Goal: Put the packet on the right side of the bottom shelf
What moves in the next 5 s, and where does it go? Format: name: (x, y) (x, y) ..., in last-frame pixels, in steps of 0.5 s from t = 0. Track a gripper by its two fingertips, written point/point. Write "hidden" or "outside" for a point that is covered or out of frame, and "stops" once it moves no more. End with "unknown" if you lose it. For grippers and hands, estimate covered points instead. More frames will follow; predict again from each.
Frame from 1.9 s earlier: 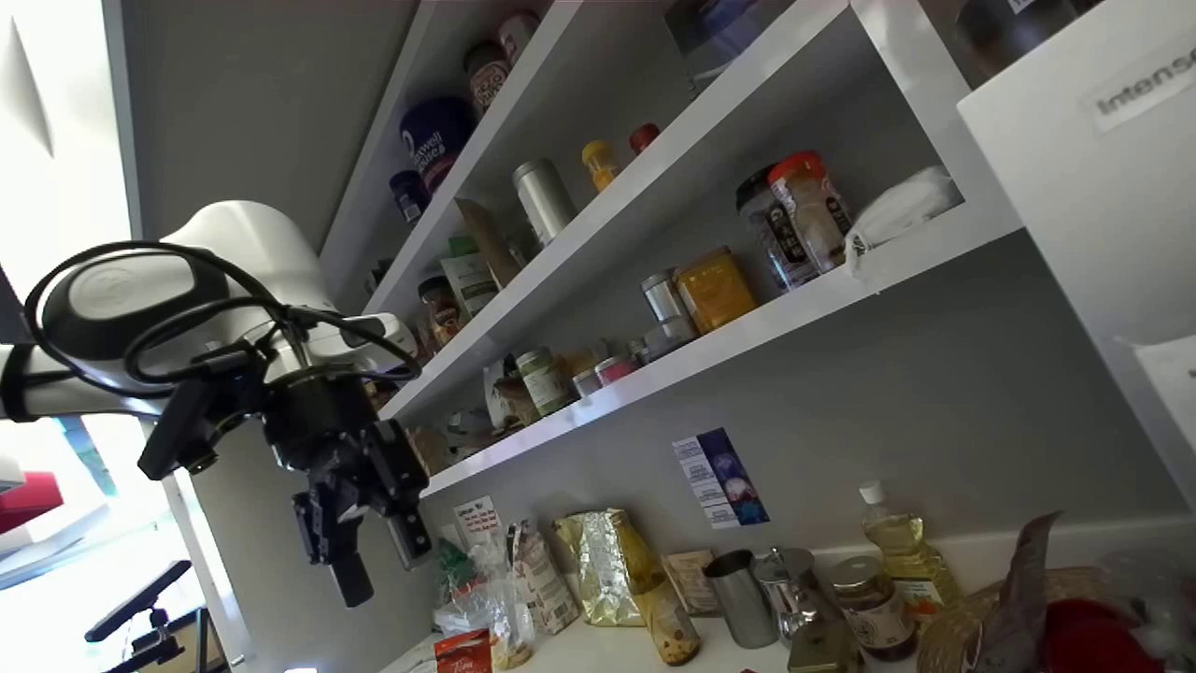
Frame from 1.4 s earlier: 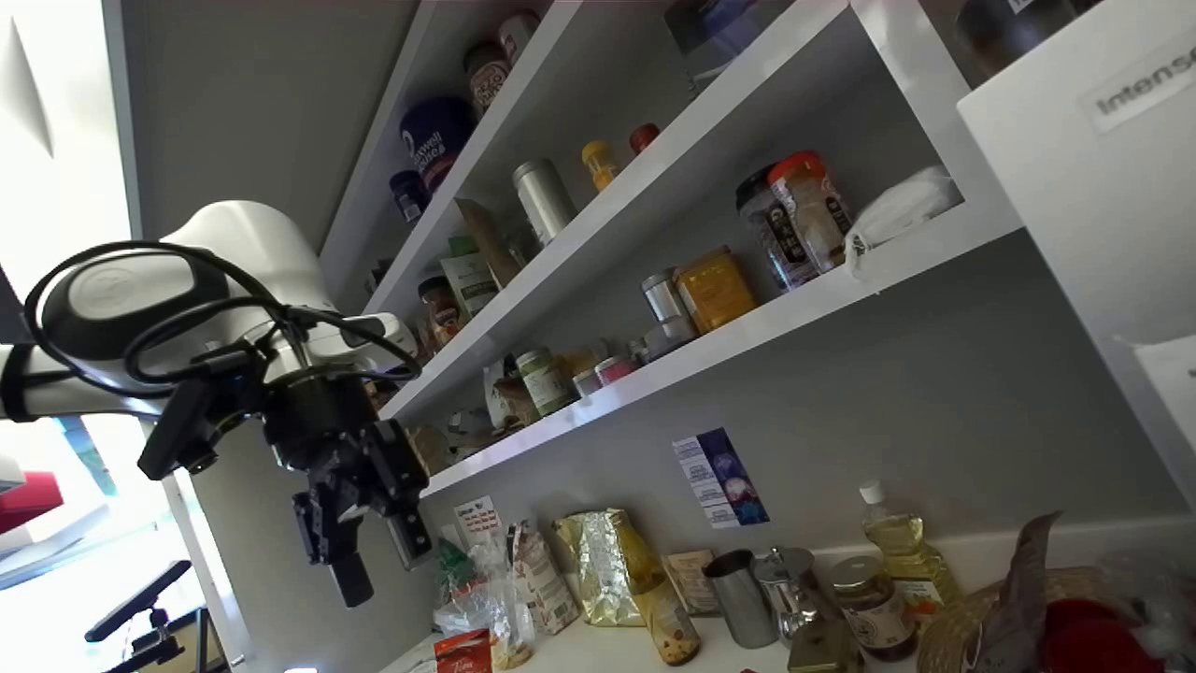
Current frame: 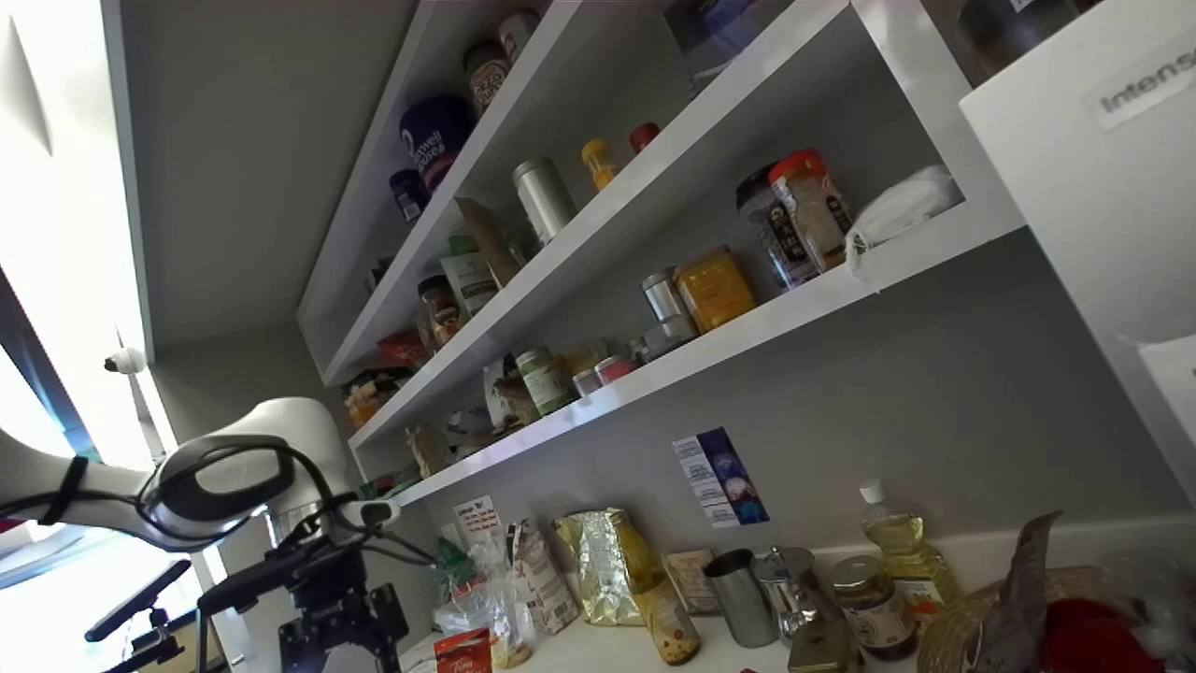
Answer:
red Tim Hortons coffee packet: (469, 671) (469, 671) (469, 671) (469, 671) (469, 671) (469, 671) (471, 671) (487, 664) (482, 661) (475, 657) (471, 633)
gripper: outside outside outside outside outside outside outside outside outside outside (431, 660)/(430, 660)

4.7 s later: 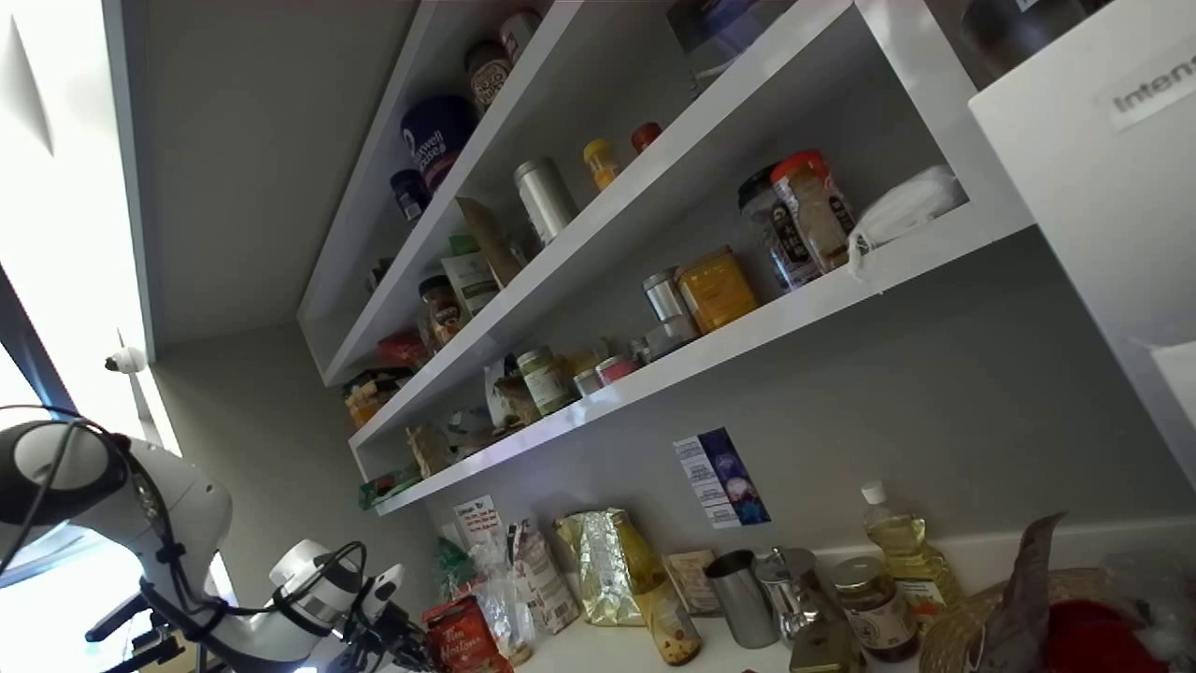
red Tim Hortons coffee packet: (473, 656) (474, 620) (482, 581) (538, 525) (599, 414) (645, 309) (673, 261) (699, 233) (719, 230) (725, 230) (732, 230)
gripper: outside (432, 643)/(431, 644) (460, 594)/(460, 594) (508, 563)/(507, 563) (562, 414)/(561, 415) (633, 340)/(632, 341) (660, 281)/(659, 282) (674, 250)/(673, 252) (701, 259)/(700, 260) (708, 264)/(699, 275) (721, 249)/(687, 295)

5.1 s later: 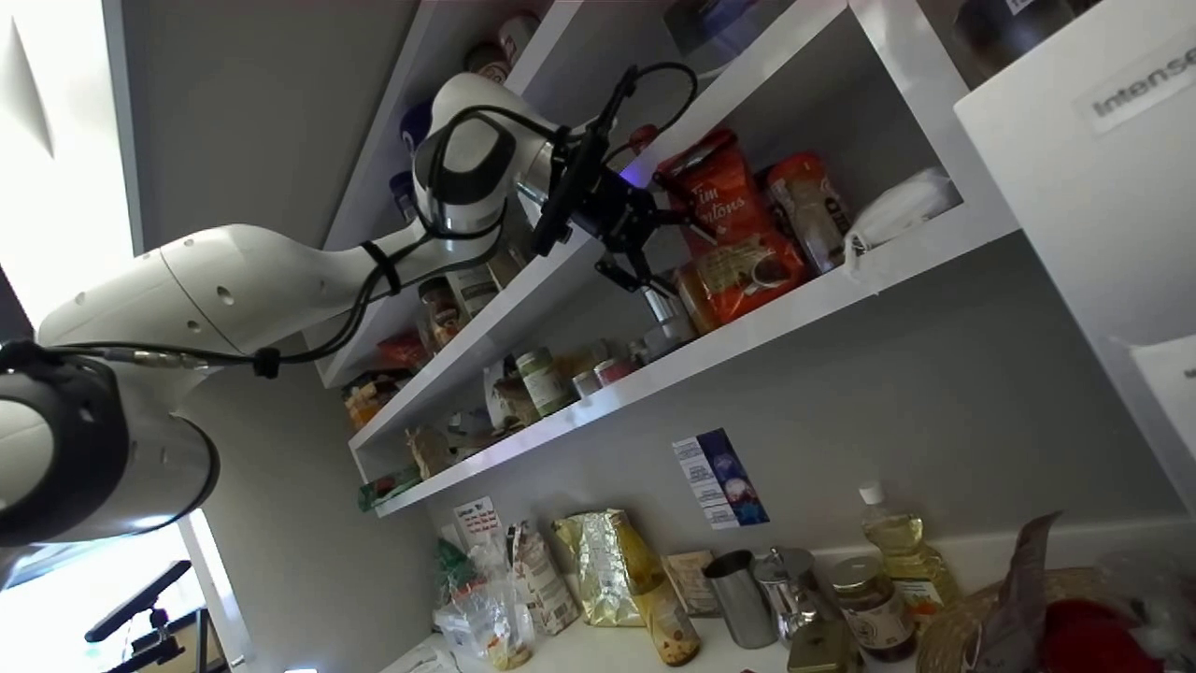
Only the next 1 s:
gripper: (720, 242)/(684, 292) (691, 201)/(650, 266) (629, 233)/(577, 296)

